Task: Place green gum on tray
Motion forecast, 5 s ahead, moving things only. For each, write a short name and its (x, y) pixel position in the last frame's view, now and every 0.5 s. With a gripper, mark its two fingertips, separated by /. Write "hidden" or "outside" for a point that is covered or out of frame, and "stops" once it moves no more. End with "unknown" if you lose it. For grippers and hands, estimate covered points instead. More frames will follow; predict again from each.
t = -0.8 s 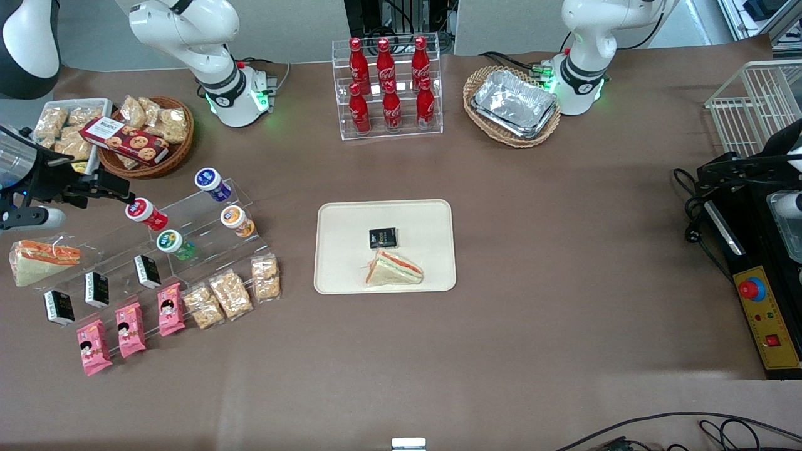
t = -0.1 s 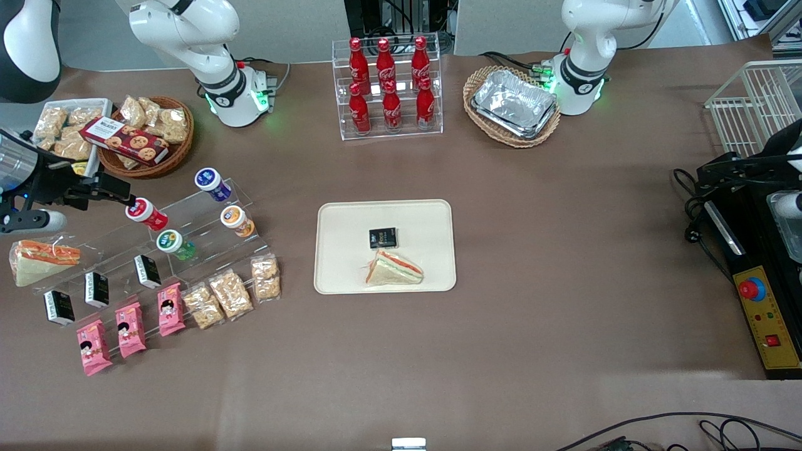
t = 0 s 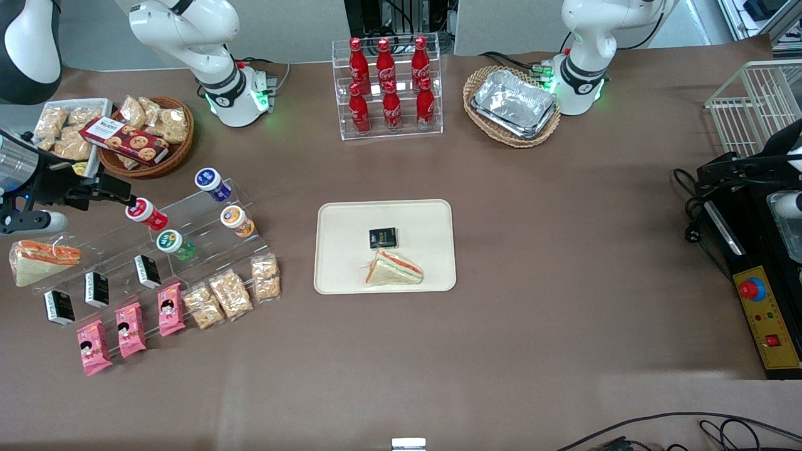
green gum bottle: (175, 244) (175, 244) (175, 244) (175, 244) (175, 244) (175, 244) (175, 244) (175, 244) (170, 247) (186, 242) (224, 227)
gripper: (91, 206)/(134, 202) (81, 211)/(126, 200) (86, 218)/(131, 204) (112, 229)/(151, 215) (134, 238)/(170, 225) (146, 242)/(181, 230) (153, 248)/(186, 236) (157, 247)/(188, 236) (161, 248)/(182, 239) (130, 244)/(153, 234) (113, 215)/(139, 204)

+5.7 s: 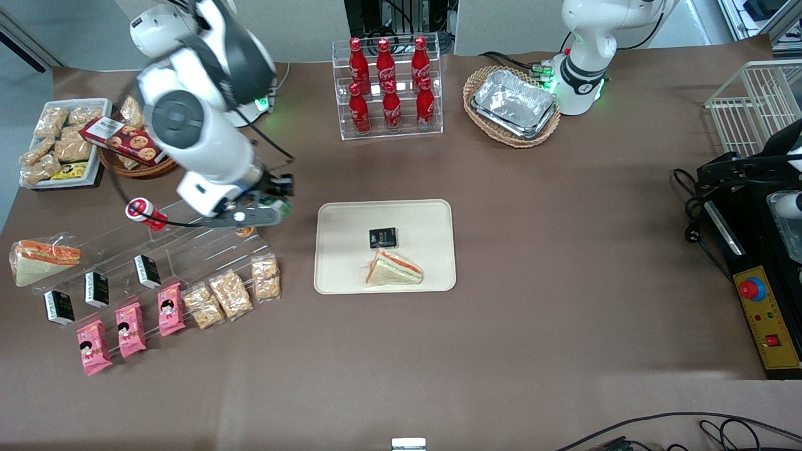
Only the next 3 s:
green gum bottle: (278, 207) hidden hidden hidden (340, 233) stops
gripper: (258, 199)/(284, 196) (315, 209)/(337, 207) (330, 225)/(351, 223) (328, 226)/(355, 224) (301, 236)/(335, 234) (214, 226)/(253, 225) (114, 211)/(157, 205)

